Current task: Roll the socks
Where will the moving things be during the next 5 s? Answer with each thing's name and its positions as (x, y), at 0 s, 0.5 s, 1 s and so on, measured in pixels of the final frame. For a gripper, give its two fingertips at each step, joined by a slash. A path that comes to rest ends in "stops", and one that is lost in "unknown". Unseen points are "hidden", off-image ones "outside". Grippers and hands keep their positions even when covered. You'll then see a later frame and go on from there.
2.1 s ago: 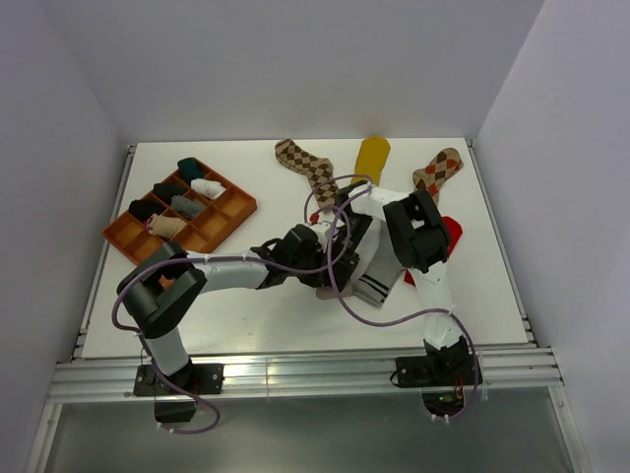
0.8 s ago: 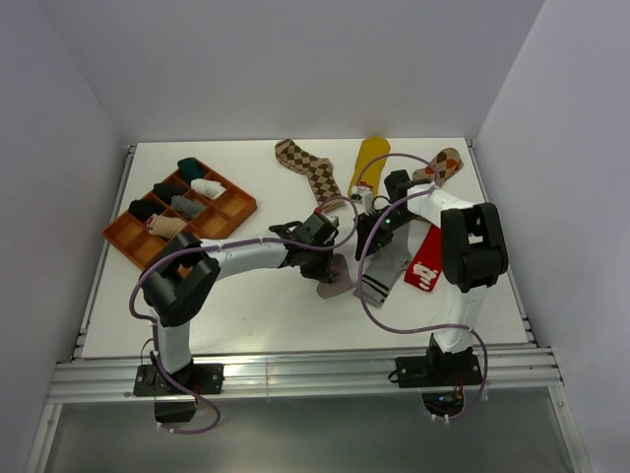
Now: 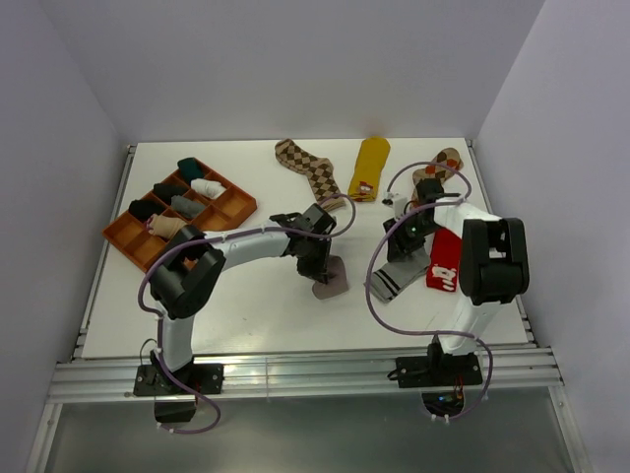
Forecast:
taupe sock: (331, 278) (328, 278) (324, 281) (321, 283) hidden hidden hidden (323, 275) (323, 274) (316, 277) (310, 280)
robot's left gripper: (325, 282)/(325, 282) (323, 284)/(323, 284) (322, 285)/(322, 285) (322, 285)/(322, 285) (319, 284)/(323, 283) (306, 268)/(317, 265) (315, 269)/(315, 269) (307, 266)/(307, 266) (305, 264)/(305, 264) (299, 266)/(302, 265) (286, 265)/(296, 261)
robot's right gripper: (389, 259)/(397, 255) (370, 250)/(377, 237) (340, 290)/(340, 269) (330, 302)/(328, 280) (328, 290)/(328, 287) (326, 289)/(326, 285) (326, 288)/(326, 284) (332, 282)/(331, 278) (327, 283)/(327, 280) (322, 284)/(321, 282) (312, 287)/(311, 285)

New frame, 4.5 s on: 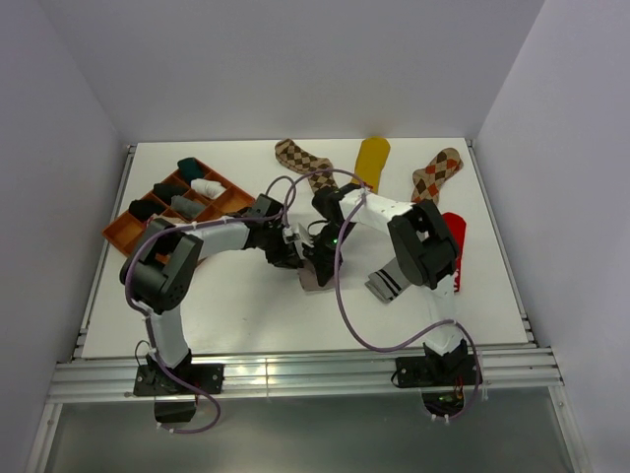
taupe sock: (316, 277) (310, 281) (309, 285) (315, 290) (325, 292) (327, 293) (329, 294) (330, 294) stops
robot's left gripper: (299, 266)/(302, 265) (286, 265)/(296, 261) (279, 267)/(293, 261) (271, 265)/(286, 259) (273, 255)/(284, 253) (305, 280)/(318, 285) (315, 285)/(326, 291) (318, 286)/(328, 291) (320, 288)/(323, 290) (324, 288)/(324, 288) (324, 285)/(324, 285)
robot's right gripper: (322, 284)/(321, 282) (312, 287)/(311, 285) (312, 291)/(311, 289) (320, 296)/(321, 294) (329, 298)/(330, 297) (329, 298)/(331, 297) (330, 299)/(332, 298) (331, 299)/(333, 298) (331, 299)/(333, 298) (332, 295)/(338, 292) (335, 282)/(342, 276)

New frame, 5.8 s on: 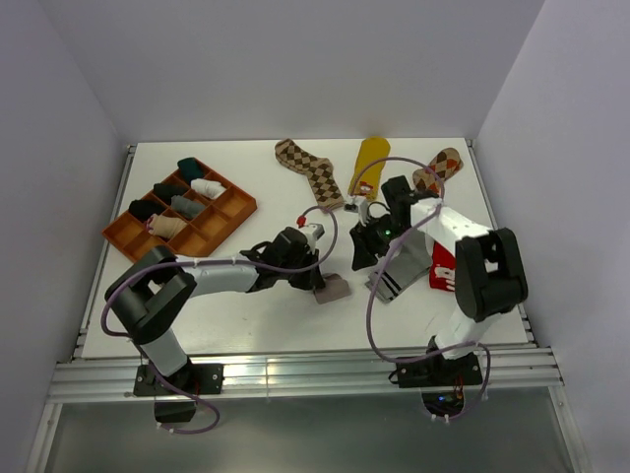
robot's left gripper: (323, 285)/(323, 285) (322, 287)/(322, 287) (324, 289)/(324, 289) (324, 290)/(324, 290) (322, 289)/(324, 288) (310, 286)/(317, 284) (303, 278)/(315, 277) (306, 286)/(320, 289) (313, 268)/(327, 278) (322, 281)/(335, 296) (325, 280)/(336, 298)
robot's right gripper: (352, 268)/(358, 259) (352, 280)/(355, 260) (339, 305)/(338, 282) (338, 303)/(337, 287) (338, 297)/(338, 290) (333, 295)/(333, 290) (337, 293)/(338, 290) (337, 293)/(338, 290) (337, 293)/(339, 291) (341, 294)/(342, 293) (343, 295)/(344, 294)

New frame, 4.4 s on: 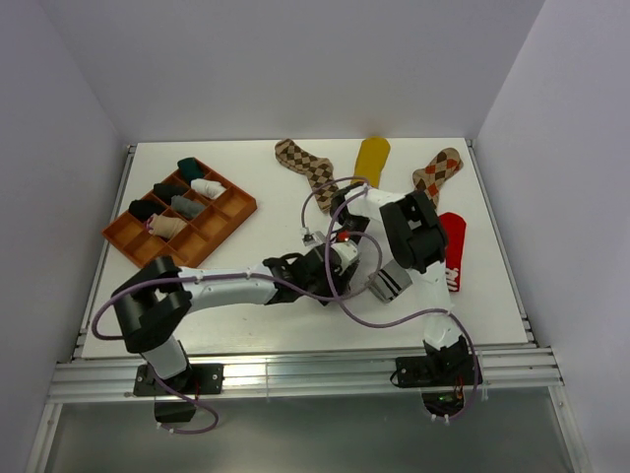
robot's left gripper: (320, 277)/(334, 290) (324, 281)/(336, 298) (325, 279)/(333, 298) (329, 280)/(336, 300) (331, 287)/(335, 298) (334, 289)/(338, 297) (335, 287)/(339, 294) (321, 279)/(327, 284) (275, 236)/(284, 237) (159, 224)/(167, 219) (112, 236)/(118, 230)
robot's right gripper: (339, 294)/(341, 292) (342, 295)/(344, 294) (343, 295)/(345, 294) (344, 296)/(346, 295) (345, 296)/(347, 295) (347, 291)/(350, 289) (356, 258)/(360, 255) (366, 235)/(371, 232) (368, 213)/(375, 208) (364, 205)/(371, 201) (353, 216)/(360, 212)

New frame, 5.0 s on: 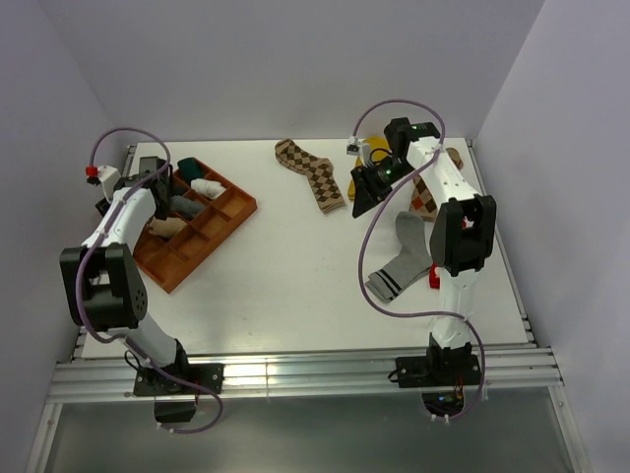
grey sock with black stripes: (404, 259) (404, 259) (404, 259) (404, 259) (404, 259) (404, 259) (404, 259) (404, 259) (404, 259) (391, 262) (354, 251)
orange compartment tray: (180, 224) (180, 224) (180, 224) (184, 223) (192, 220) stops
robot's left gripper: (110, 236)/(116, 230) (111, 229)/(116, 224) (122, 234)/(127, 230) (133, 236)/(139, 231) (142, 235)/(148, 230) (135, 240)/(150, 225) (132, 234)/(150, 217) (116, 213)/(135, 196) (153, 170)/(177, 154) (186, 174)/(211, 160) (194, 180)/(219, 168)
robot's right gripper: (353, 216)/(360, 212) (354, 218)/(361, 214) (355, 221)/(362, 217) (357, 230)/(364, 226) (357, 236)/(364, 232) (357, 236)/(363, 232) (356, 233)/(363, 229) (363, 224)/(371, 219) (406, 260)/(417, 253) (394, 265)/(404, 256) (341, 241)/(350, 232)

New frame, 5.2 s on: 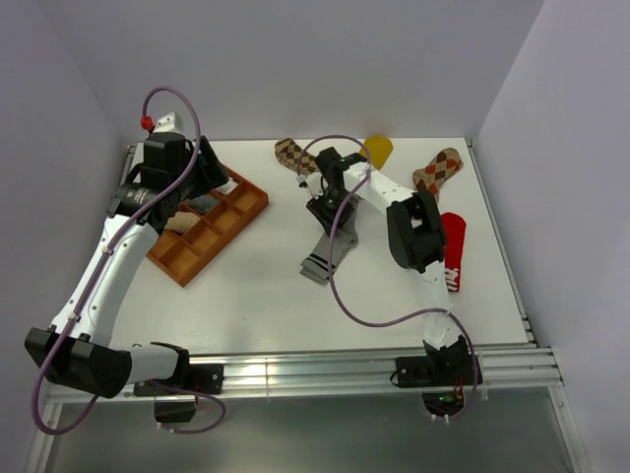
grey sock with black stripes: (334, 242) (334, 240) (334, 240) (334, 239) (334, 239) (336, 241) (340, 246) (346, 248) stops
robot's left gripper: (200, 182)/(226, 171) (210, 182)/(236, 171) (205, 168)/(232, 158) (207, 169)/(234, 159) (211, 174)/(237, 164) (223, 185)/(248, 176) (249, 209)/(264, 205) (296, 228)/(309, 232) (329, 250)/(343, 259) (339, 260)/(352, 270) (339, 268)/(350, 277)
robot's right gripper: (330, 236)/(339, 227) (335, 231)/(345, 220) (317, 273)/(324, 258) (316, 282)/(323, 266) (320, 290)/(326, 274) (323, 282)/(324, 278) (343, 287)/(344, 284) (354, 289)/(356, 289) (357, 288)/(359, 288) (357, 284)/(358, 285) (358, 280)/(360, 281)

